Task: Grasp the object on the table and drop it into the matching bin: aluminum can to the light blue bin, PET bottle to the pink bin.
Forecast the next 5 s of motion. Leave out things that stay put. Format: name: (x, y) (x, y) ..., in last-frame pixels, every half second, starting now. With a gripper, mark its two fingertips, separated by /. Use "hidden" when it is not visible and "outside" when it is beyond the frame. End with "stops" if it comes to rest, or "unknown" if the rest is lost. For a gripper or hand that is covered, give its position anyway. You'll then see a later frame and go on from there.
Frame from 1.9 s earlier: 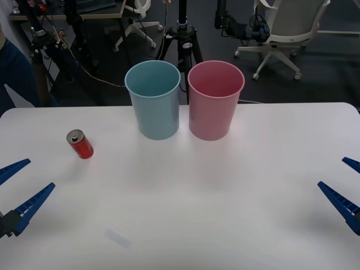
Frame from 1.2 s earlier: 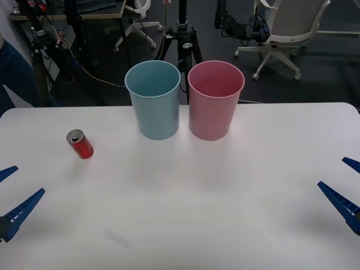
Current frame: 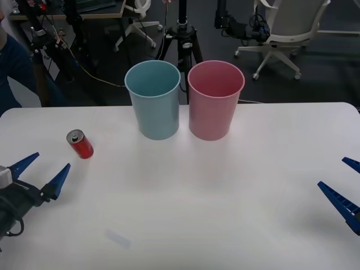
red aluminum can: (80, 144) (80, 144) (80, 144) (80, 144) (79, 144) (79, 143) (81, 143) (78, 147) (75, 144) (70, 139) (65, 116)
robot's left gripper: (68, 165)/(39, 155) (79, 157)/(52, 148) (86, 150)/(58, 142) (92, 142)/(64, 135) (95, 138)/(67, 133) (90, 135)/(76, 133) (86, 134)/(84, 133) (84, 136)/(82, 136) (87, 139)/(85, 138) (78, 129)/(77, 128) (70, 109)/(69, 107)

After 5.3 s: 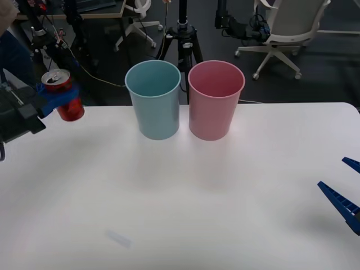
red aluminum can: (64, 95) (91, 62) (127, 42) (137, 57) (147, 72) (155, 84) hidden hidden hidden hidden hidden
robot's left gripper: (76, 82)/(74, 80) (105, 49)/(103, 48) (139, 31)/(138, 30) (156, 33)/(155, 32) (158, 34)/(156, 33) (168, 38)/(145, 26) (169, 38)/(144, 25) (150, 42)/(127, 26) (122, 56)/(100, 41) (100, 78)/(77, 62) (89, 117)/(65, 99)

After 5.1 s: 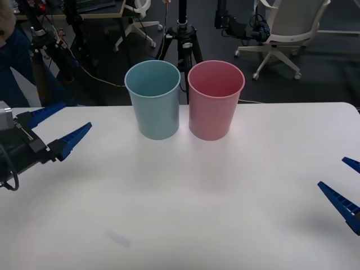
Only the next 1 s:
robot's left gripper: (88, 122)/(64, 104) (74, 149)/(46, 131) (63, 169)/(34, 151)

